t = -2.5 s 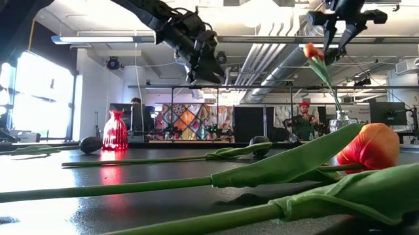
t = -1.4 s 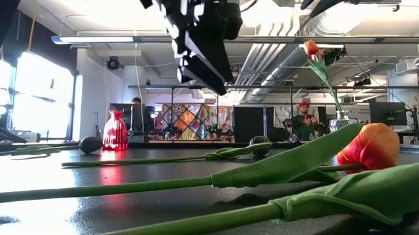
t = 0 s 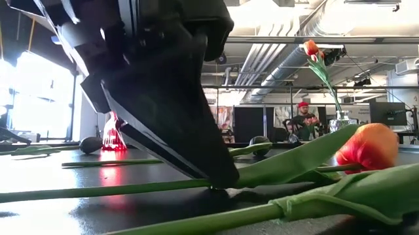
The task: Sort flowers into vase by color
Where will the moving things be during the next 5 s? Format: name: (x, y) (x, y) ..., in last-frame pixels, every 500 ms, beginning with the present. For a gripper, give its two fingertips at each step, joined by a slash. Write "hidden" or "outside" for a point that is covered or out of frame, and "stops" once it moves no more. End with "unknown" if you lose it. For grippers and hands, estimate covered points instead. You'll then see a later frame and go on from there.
orange-red tulip: (261, 172) (259, 99) (245, 69) (231, 38) (217, 8) (213, 10) hidden (297, 24) (312, 44) (333, 36) (334, 47)
left gripper: (232, 184)/(219, 186) (257, 101)/(247, 102) outside outside outside outside (231, 9)/(232, 13) (234, 33)/(233, 44) (227, 60)/(223, 70) (223, 65)/(221, 76) (222, 68)/(219, 78)
right gripper: outside outside outside outside outside outside outside (292, 21)/(294, 22) (305, 39)/(308, 41) (328, 35)/(331, 36) (329, 42)/(332, 43)

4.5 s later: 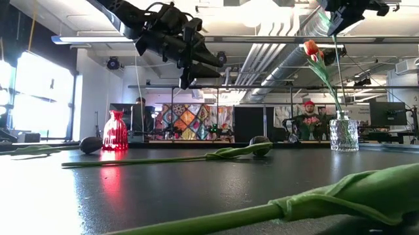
orange-red tulip: (333, 36) (334, 47) (331, 59) (327, 71) (325, 78) stops
black tulip: (195, 155) (195, 155) (195, 155) (195, 155) (195, 155) (195, 155) (195, 155) (195, 155) (201, 143) (205, 104) (198, 72)
left gripper: (223, 65)/(221, 76) (222, 68)/(219, 78) (220, 70)/(217, 80) (218, 72)/(215, 83) (217, 84)/(214, 94) (218, 109)/(213, 117) (219, 133)/(212, 140) (221, 154)/(214, 153) (223, 143)/(220, 143) (225, 100)/(222, 101) (214, 65)/(211, 67)
right gripper: (328, 35)/(331, 36) (329, 42)/(332, 43) (327, 26)/(331, 33) (326, 11)/(331, 22) (317, 2)/(322, 15) (295, 1)/(300, 12) (274, 0)/(279, 9) (270, 0)/(276, 11) stops

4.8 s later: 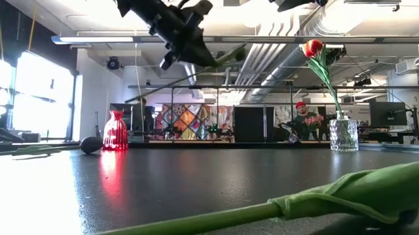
black tulip: (200, 72) (195, 72) (174, 69) (180, 36) (182, 24) (188, 28) (195, 37) (198, 41) (191, 47) (164, 51) (134, 49)
left gripper: (218, 65)/(215, 67) (207, 65)/(204, 67) (184, 62)/(182, 64) (191, 21)/(189, 23) (195, 3)/(193, 6) (196, 11)/(193, 19) (197, 14)/(196, 29) (203, 20)/(201, 29) (198, 30)/(196, 33) (169, 35)/(168, 38) (138, 36)/(136, 38)
right gripper: (269, 1)/(278, 11) (268, 1)/(278, 10) (268, 7)/(278, 15) (229, 2)/(233, 8) (207, 0)/(209, 1) (204, 0)/(206, 0) (204, 1)/(206, 4) (205, 1)/(207, 9) (217, 0)/(220, 10) (233, 4)/(237, 12) (232, 11)/(238, 21)

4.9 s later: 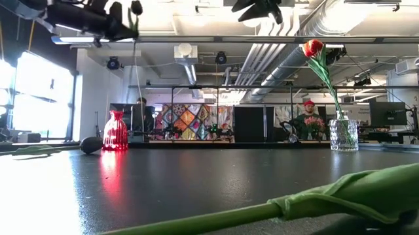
black tulip: (135, 46) (129, 61) (125, 77) (123, 88) (120, 90) stops
black tulip: (47, 149) (47, 149) (47, 149) (47, 149) (47, 149) (47, 149) (47, 149) (53, 150) (60, 150) (72, 135) (87, 110)
left gripper: (139, 33)/(137, 35) (133, 49)/(131, 51) (129, 59)/(125, 63) (131, 58)/(125, 66) (119, 77)/(113, 86) (86, 132)/(75, 137) (75, 152)/(66, 155) (83, 150)/(75, 152) (90, 148)/(84, 149) (108, 128)/(103, 129) (133, 96)/(128, 97)
right gripper: (232, 11)/(238, 21) (231, 11)/(238, 20) (231, 10)/(237, 20) (233, 12)/(239, 23) (239, 19)/(244, 30) (240, 23)/(245, 34) (240, 24)/(246, 35) (241, 25)/(247, 36) (242, 26)/(248, 37) stops

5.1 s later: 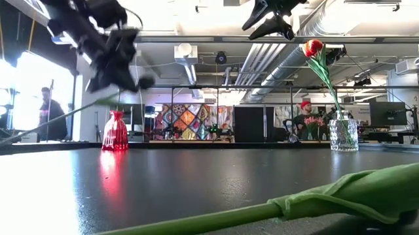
black tulip: (90, 105) (106, 89) (121, 72) (123, 76) (122, 83) (121, 84) stops
left gripper: (137, 89)/(134, 91) (136, 64)/(132, 66) (135, 38)/(131, 40) (134, 43)/(130, 45) (132, 52)/(128, 55) (133, 51)/(126, 57) (134, 51)/(124, 59) (130, 52)/(120, 60) (129, 50)/(121, 59) (138, 54)/(133, 64) (155, 61)/(151, 73)
right gripper: (243, 29)/(249, 39) (244, 31)/(251, 40) (246, 33)/(252, 41) (246, 32)/(252, 41) (245, 28)/(252, 39) (245, 19)/(251, 32) (248, 17)/(254, 31) (263, 42)/(268, 50) (257, 57)/(263, 67) (258, 66)/(264, 76) (265, 70)/(269, 80)

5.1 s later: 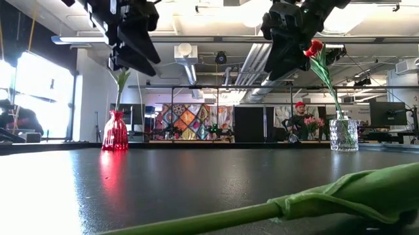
left gripper: (158, 62)/(155, 74) (174, 64)/(172, 82) (174, 54)/(176, 83) (197, 48)/(196, 85) (220, 42)/(215, 88) (249, 34)/(234, 76) (274, 59)/(247, 95) (418, 114)/(339, 145) (418, 163)/(331, 174) (369, 217)/(282, 206) (324, 225)/(295, 215)
right gripper: (266, 71)/(270, 80) (265, 67)/(270, 78) (249, 46)/(257, 59) (275, 33)/(285, 50) (301, 20)/(313, 40) (315, 30)/(322, 51) (323, 34)/(325, 57) outside outside (349, 30)/(352, 49) (357, 27)/(365, 47)

